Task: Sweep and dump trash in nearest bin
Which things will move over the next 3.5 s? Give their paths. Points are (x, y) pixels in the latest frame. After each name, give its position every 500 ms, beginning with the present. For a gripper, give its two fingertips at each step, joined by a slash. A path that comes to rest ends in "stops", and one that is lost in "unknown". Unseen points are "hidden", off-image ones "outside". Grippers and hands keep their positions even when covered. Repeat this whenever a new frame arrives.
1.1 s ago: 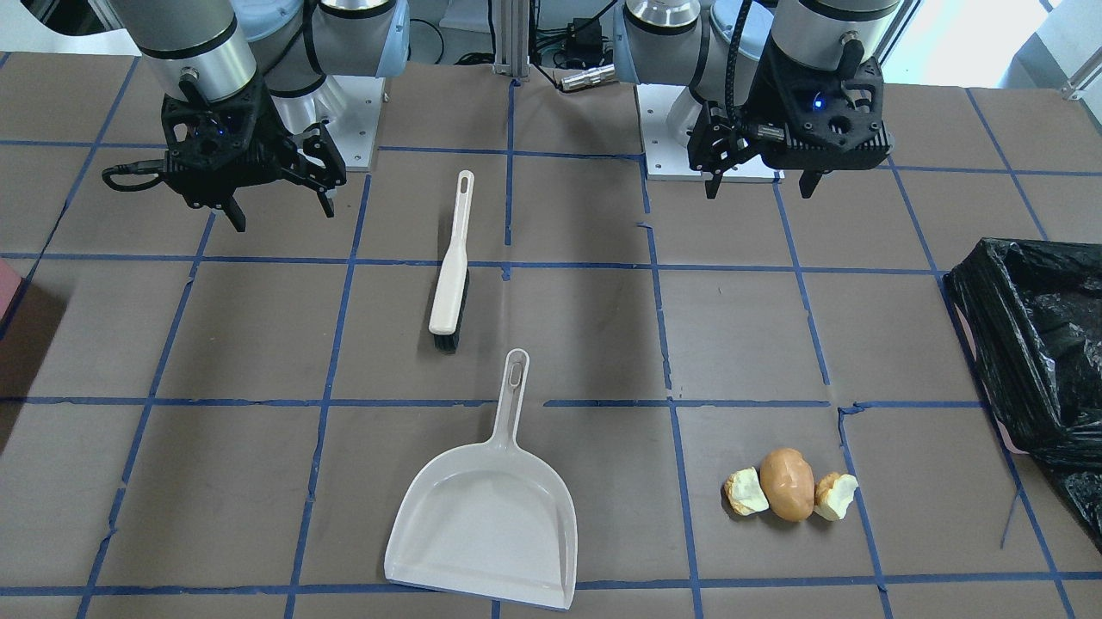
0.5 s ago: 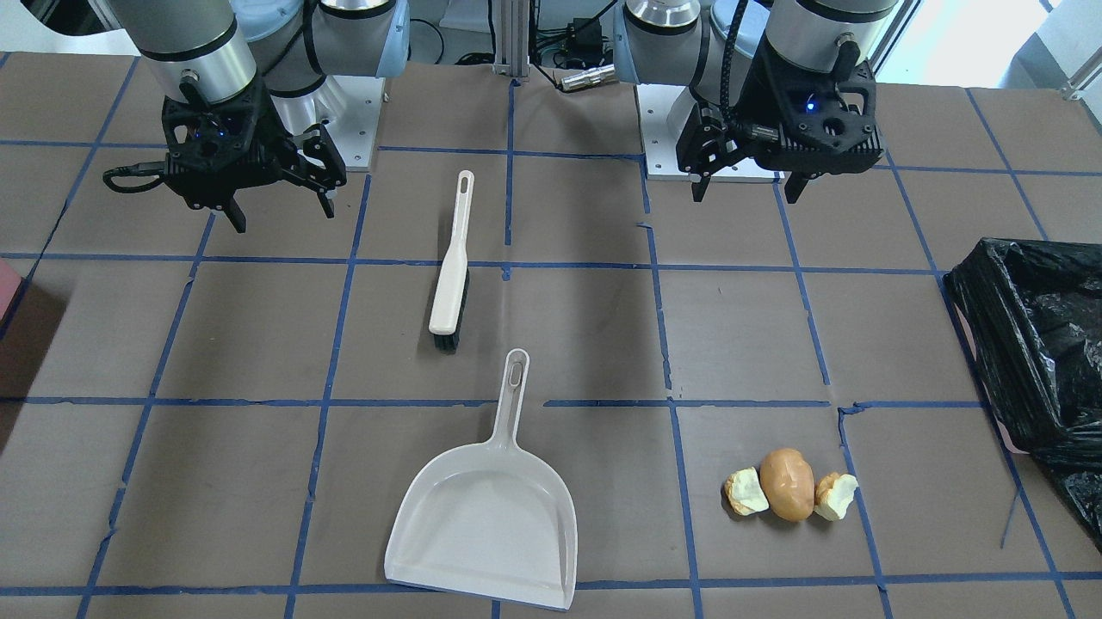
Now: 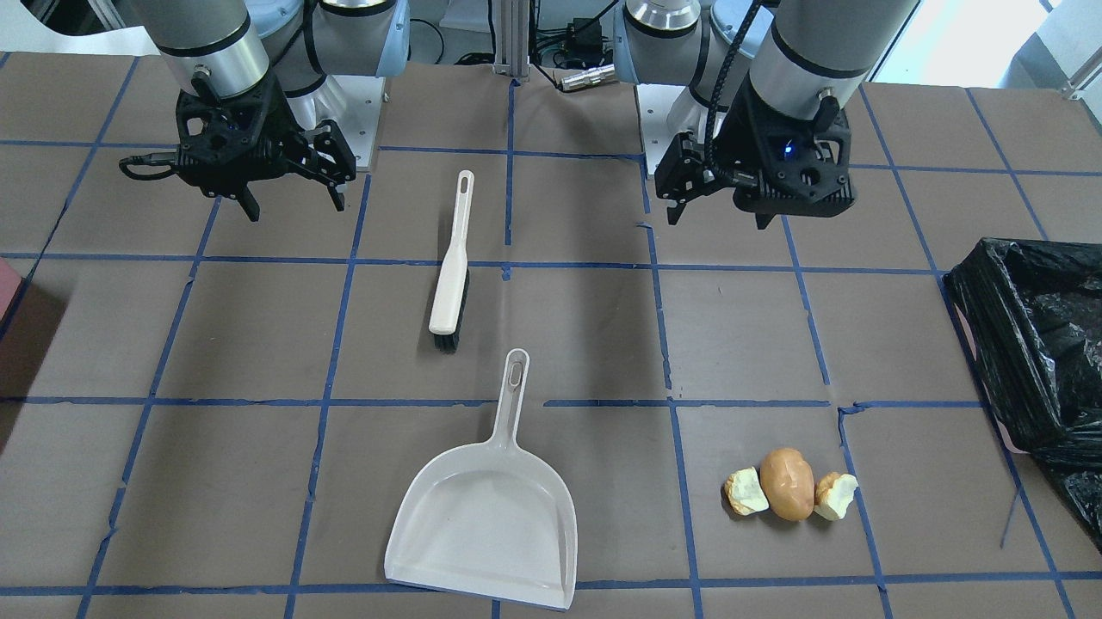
white plastic dustpan: (486, 502) (486, 502) (486, 502) (486, 502) (490, 503) (514, 506) (537, 510) (561, 513)
robot's left gripper: (753, 224)/(674, 219) (633, 312)/(559, 296) (564, 363)/(496, 344) (540, 393)/(476, 373) (537, 397)/(479, 381) (529, 398)/(485, 386) (517, 400)/(494, 394) (578, 401)/(553, 395)
robot's right gripper: (339, 208)/(260, 217) (363, 185)/(292, 188) (375, 164)/(309, 166) (381, 164)/(316, 164) stops

